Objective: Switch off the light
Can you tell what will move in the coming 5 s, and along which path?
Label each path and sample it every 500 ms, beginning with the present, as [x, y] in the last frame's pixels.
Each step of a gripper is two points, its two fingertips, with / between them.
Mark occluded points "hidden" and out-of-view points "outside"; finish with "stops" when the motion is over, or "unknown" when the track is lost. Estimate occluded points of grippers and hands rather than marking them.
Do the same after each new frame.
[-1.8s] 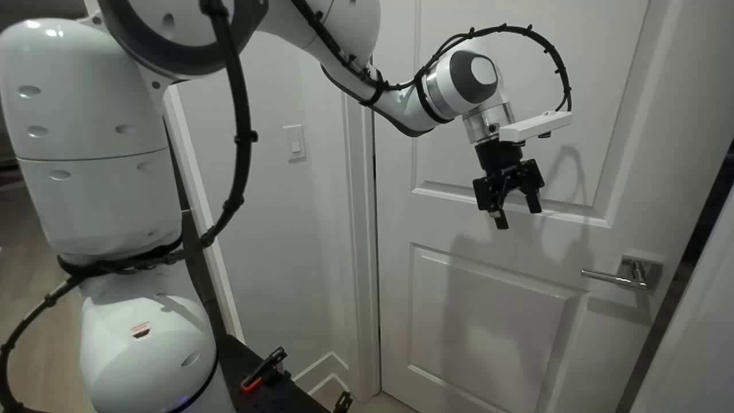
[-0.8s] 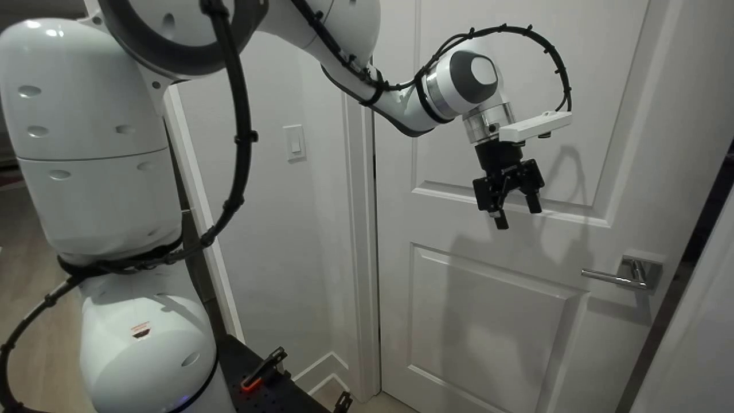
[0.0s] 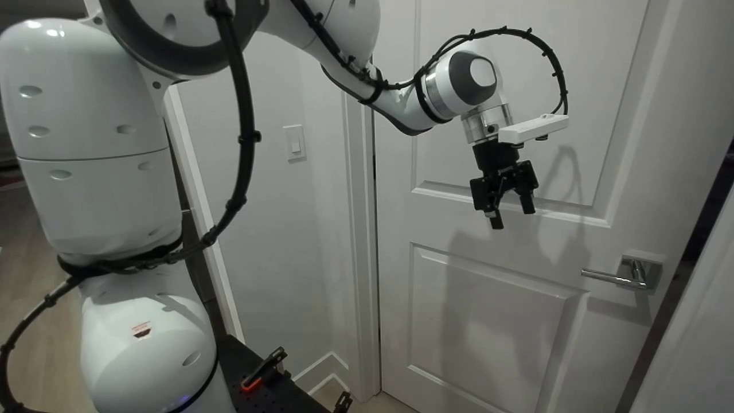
gripper: [527, 213]/[500, 227] [480, 202]/[459, 214] [448, 184]/[430, 193] [421, 152]/[398, 161] [382, 128]/[356, 142] [372, 139]/[347, 154] [366, 149]/[341, 160] [348, 132]/[324, 141] [316, 128]/[292, 133] [305, 130]/[286, 134] [296, 131]/[291, 133]

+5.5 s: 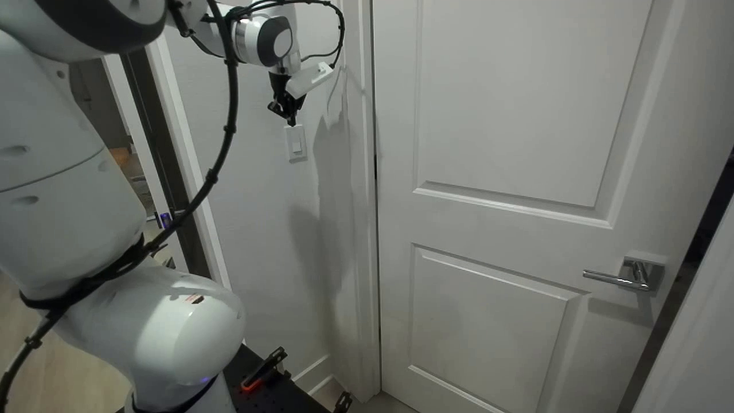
gripper: [292, 124]/[292, 124] [291, 132]/[290, 132] [301, 146]/[300, 147] [306, 153]/[306, 153] [303, 143]/[303, 143] [297, 142]/[296, 142] [293, 144]/[293, 145] [295, 148]/[294, 148] [298, 148]/[298, 149] [300, 152]/[299, 152] [305, 158]/[305, 158]

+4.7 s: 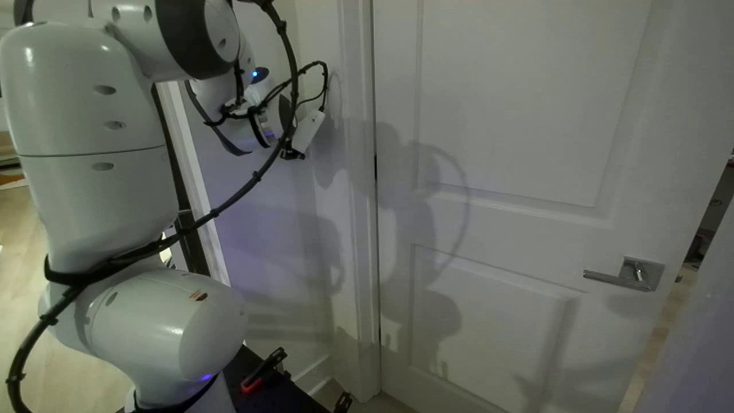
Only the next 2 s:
gripper: [302, 156]/[302, 157] [309, 155]/[308, 156] [320, 148]/[320, 148] [350, 134]/[340, 144] [373, 118]/[350, 139]

